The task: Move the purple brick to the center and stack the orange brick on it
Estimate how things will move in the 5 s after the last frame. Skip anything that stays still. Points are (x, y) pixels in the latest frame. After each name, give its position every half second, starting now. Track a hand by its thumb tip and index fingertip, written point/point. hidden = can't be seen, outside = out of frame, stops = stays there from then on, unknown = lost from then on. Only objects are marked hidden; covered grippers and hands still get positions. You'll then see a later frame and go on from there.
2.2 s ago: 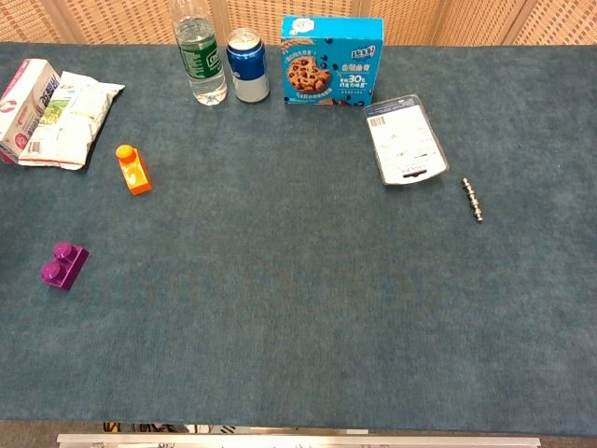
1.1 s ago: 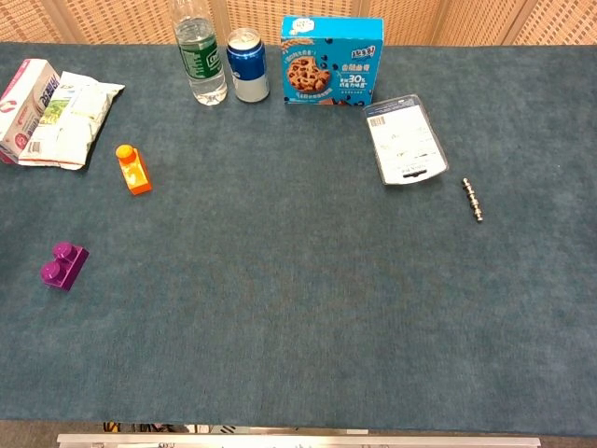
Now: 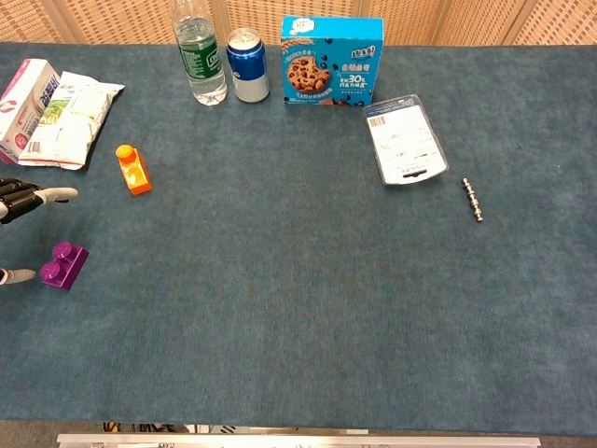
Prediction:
purple brick: (64, 266) (81, 260) (99, 253) (111, 248) (111, 248) (111, 249) (115, 253) (150, 235) (188, 215) (214, 204) (225, 197)
white and black robot hand: (35, 273)/(76, 193) (61, 268)/(102, 189) (87, 262)/(122, 196) (97, 257)/(118, 221) (96, 256)/(113, 230) (100, 257)/(114, 235) (105, 261)/(118, 238) (139, 242)/(153, 220) (177, 223)/(192, 201) (204, 210)/(218, 191) (214, 201)/(236, 179)

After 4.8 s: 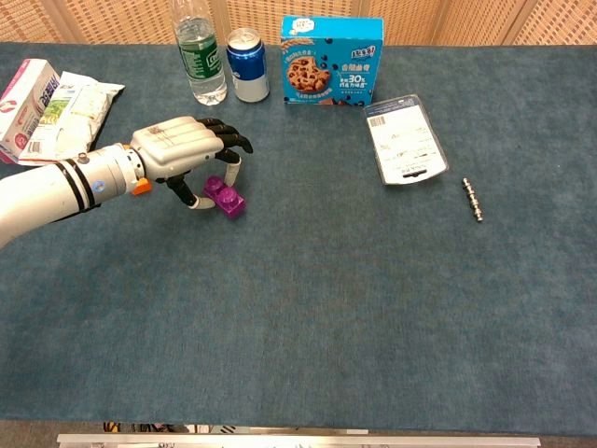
orange brick: (133, 170) (133, 170) (133, 170) (133, 170) (133, 170) (122, 175) (122, 175) (124, 175) (135, 174) (164, 174) (193, 177)
white and black robot hand: (214, 203)/(229, 185) (214, 200)/(247, 170) (167, 178)/(200, 147) (137, 180)/(172, 152) (121, 178)/(152, 151) (97, 189)/(124, 161) (109, 184)/(129, 163) (115, 182)/(128, 164) (127, 182)/(138, 163) (154, 181)/(170, 163) (182, 183)/(199, 166)

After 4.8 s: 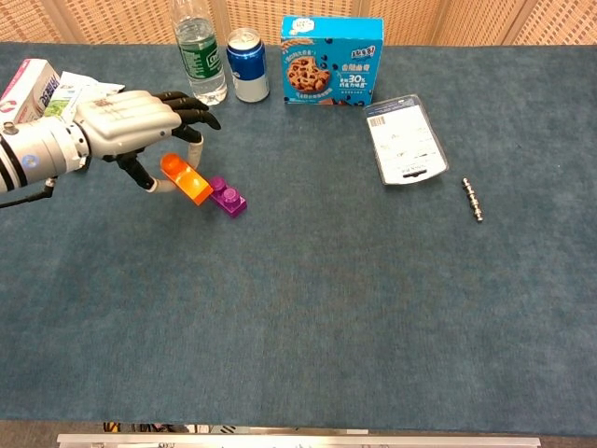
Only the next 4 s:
orange brick: (186, 178) (203, 175) (210, 178) (216, 181) (216, 185) (218, 189) stops
white and black robot hand: (174, 185)/(192, 167) (194, 180)/(208, 165) (201, 184)/(215, 168) (207, 187)/(221, 171) (208, 191)/(222, 175) (210, 196)/(223, 179) (200, 186)/(246, 133) (100, 170)/(120, 110) (20, 158)/(19, 91)

